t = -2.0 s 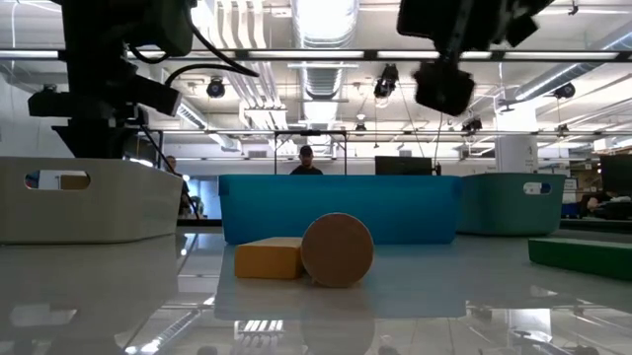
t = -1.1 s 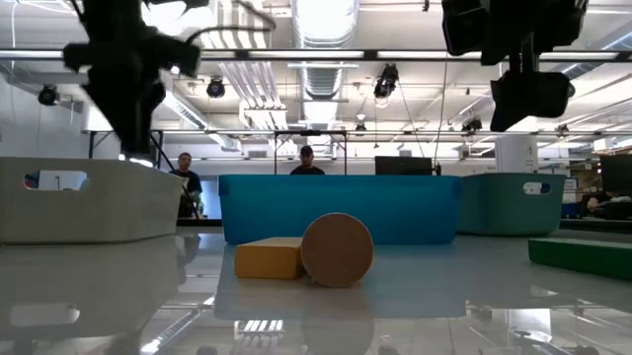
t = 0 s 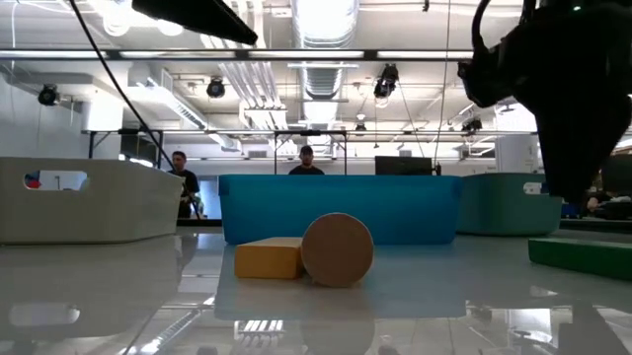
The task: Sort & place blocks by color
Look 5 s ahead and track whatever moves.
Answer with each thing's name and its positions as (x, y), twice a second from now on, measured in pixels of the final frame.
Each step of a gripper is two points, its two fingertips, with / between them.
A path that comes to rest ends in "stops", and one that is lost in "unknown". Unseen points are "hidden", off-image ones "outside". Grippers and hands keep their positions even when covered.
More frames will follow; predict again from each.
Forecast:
green flat block: (587, 257) (587, 257) (589, 257) (596, 196) (551, 165) (473, 153) hidden hidden hidden hidden hidden
wooden cylinder: (337, 249) (337, 249) (354, 249) (396, 249) (432, 248) (464, 248) (500, 248) (484, 248) (465, 248) (479, 248) (504, 248)
robot's left gripper: (253, 40)/(242, 35) outside outside outside outside outside outside outside outside outside outside
robot's right gripper: (556, 179)/(571, 191) (567, 195)/(585, 207) (594, 252)/(616, 249) (619, 238)/(619, 238) (521, 108)/(526, 111) (462, 153)/(467, 153) (472, 183)/(478, 184) (466, 188)/(473, 188) (455, 166)/(463, 167) (431, 96)/(434, 104) (442, 29)/(431, 45)

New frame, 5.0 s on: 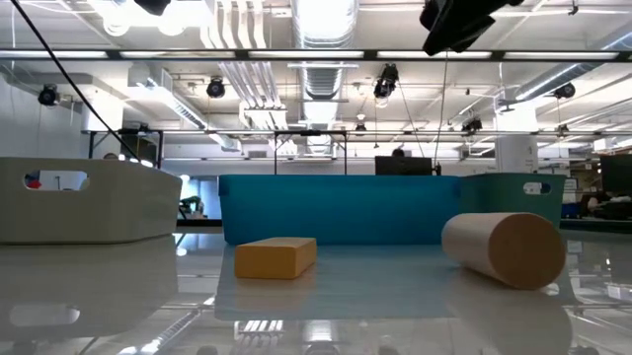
wooden cylinder: (504, 248) (480, 248) (476, 248) (492, 246) (480, 236) (468, 226) (461, 197) (461, 155) (442, 93) (424, 33) hidden
robot's right gripper: (442, 29)/(431, 45) (476, 104)/(442, 116) (489, 154)/(425, 147) (504, 186)/(425, 182) (516, 228)/(441, 222) (497, 223)/(454, 220) (499, 183)/(459, 185) (499, 147)/(462, 152) (478, 99)/(450, 105) (442, 26)/(422, 35) outside

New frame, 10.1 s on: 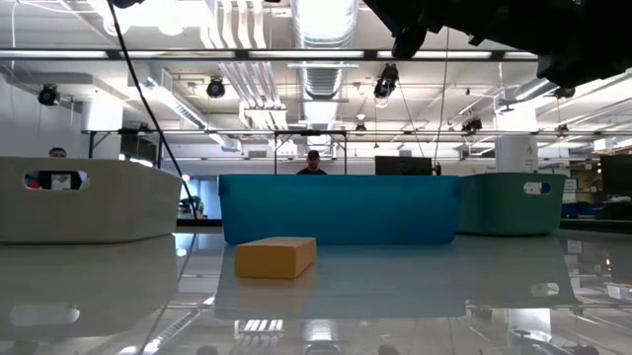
wooden cylinder: hidden (289, 35) (162, 110) hidden hidden hidden hidden hidden hidden hidden hidden
robot's left gripper: outside (303, 27)/(312, 21) (147, 140)/(156, 142) (127, 159)/(119, 162) (138, 174)/(129, 179) (144, 169)/(135, 177) (185, 125)/(187, 119) (231, 56)/(244, 34) (239, 36)/(253, 15) (238, 38)/(252, 17) (238, 40)/(252, 20)
robot's right gripper: outside (356, 5)/(361, 27) (381, 0)/(383, 20) (382, 9)/(384, 27) (382, 9)/(384, 27) (382, 11)/(384, 29) (390, 24)/(386, 41) (404, 5)/(389, 31) (400, 65)/(359, 79) (337, 141)/(287, 143) (317, 230)/(264, 224)

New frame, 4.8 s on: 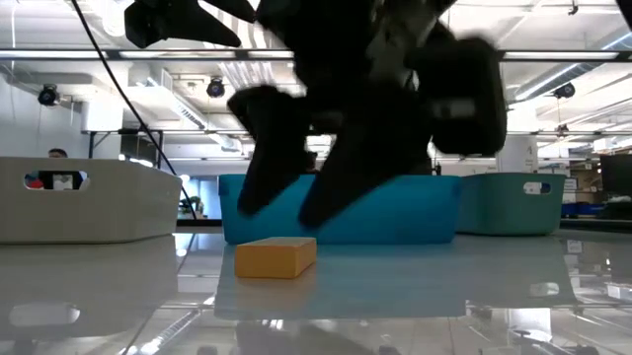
yellow rectangular block: (275, 257) (282, 257) (310, 207) (344, 123) (341, 135) (339, 173) hidden hidden hidden hidden hidden
robot's left gripper: (238, 40)/(252, 19) (238, 40)/(252, 20) (238, 39)/(252, 18) (238, 34)/(253, 15) (237, 33)/(252, 15) (235, 31)/(251, 16) (235, 32)/(251, 17) (237, 50)/(236, 31) (257, 60)/(251, 57) (216, 72)/(216, 72) (180, 89)/(180, 88)
robot's right gripper: (309, 187)/(259, 184) (317, 244)/(267, 239) (324, 218)/(298, 220) (350, 86)/(337, 91) (340, 137)/(337, 138) (329, 186)/(329, 185) (313, 192)/(314, 191) (356, 138)/(346, 141) (399, 71)/(389, 77) (426, 74)/(416, 79) (461, 85)/(456, 87)

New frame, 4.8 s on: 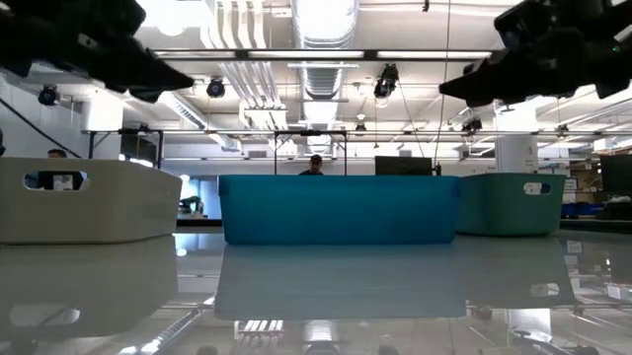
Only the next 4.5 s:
robot's left gripper: (190, 80)/(190, 79) (170, 102)/(170, 102) (169, 103)/(169, 102) (170, 114)/(169, 114) (170, 128)/(170, 128) (169, 143)/(169, 143) (167, 160)/(167, 160) (164, 177)/(163, 177) (166, 174)/(165, 174) (168, 171)/(167, 171)
robot's right gripper: (446, 81)/(439, 84) (475, 87)/(474, 88) (491, 71)/(491, 71) (507, 59)/(507, 59) (507, 65)/(507, 65) stops

